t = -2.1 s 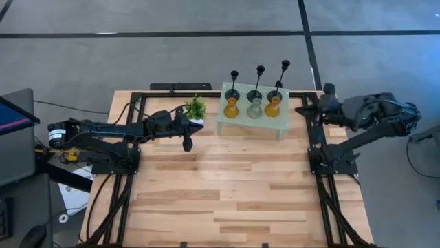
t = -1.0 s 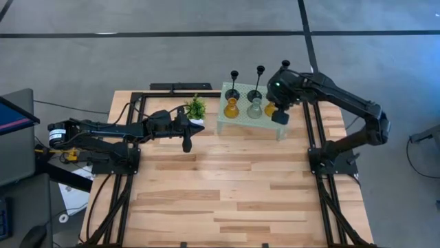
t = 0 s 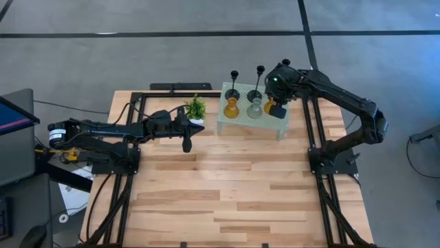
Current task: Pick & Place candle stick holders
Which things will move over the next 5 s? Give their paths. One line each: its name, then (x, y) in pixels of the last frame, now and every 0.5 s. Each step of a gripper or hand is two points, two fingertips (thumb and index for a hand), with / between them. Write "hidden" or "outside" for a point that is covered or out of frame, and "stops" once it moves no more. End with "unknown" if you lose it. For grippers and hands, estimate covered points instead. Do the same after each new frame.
robot's left gripper: (204, 127)/(204, 128) (204, 127)/(204, 128) (204, 127)/(204, 128) (204, 127)/(204, 128) (204, 127)/(204, 128) (204, 127)/(204, 128) (187, 138)/(187, 139) (176, 141)/(176, 142) stops
robot's right gripper: (275, 96)/(275, 96) (278, 102)/(278, 102) (278, 106)/(278, 106) (278, 105)/(278, 105) (276, 98)/(276, 98) (271, 104)/(271, 104) (275, 117)/(275, 117) (281, 123)/(281, 123) (285, 126)/(285, 126) (286, 125)/(286, 125) (290, 127)/(290, 127)

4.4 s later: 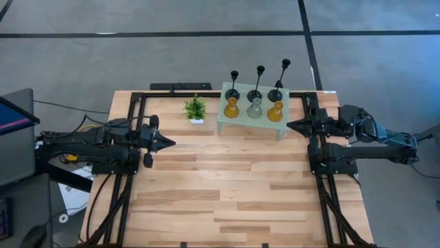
hand on the right: outside outside outside outside outside (368, 107)/(362, 102) (398, 165)/(390, 162) outside outside outside outside
robot's left gripper: (176, 143)/(176, 143) (176, 143)/(176, 144) (176, 146)/(176, 147) (176, 147)/(175, 147) (181, 149)/(181, 150) (182, 150)/(182, 150) (182, 149)/(182, 150) (171, 154)/(170, 154) (163, 148)/(163, 148) (175, 152)/(174, 153) (176, 151)/(176, 152)
robot's right gripper: (286, 125)/(286, 125) (287, 125)/(287, 125) (306, 129)/(306, 129) (294, 135)/(294, 135) (284, 140)/(284, 140) (279, 142)/(279, 142) (278, 143)/(278, 143) stops

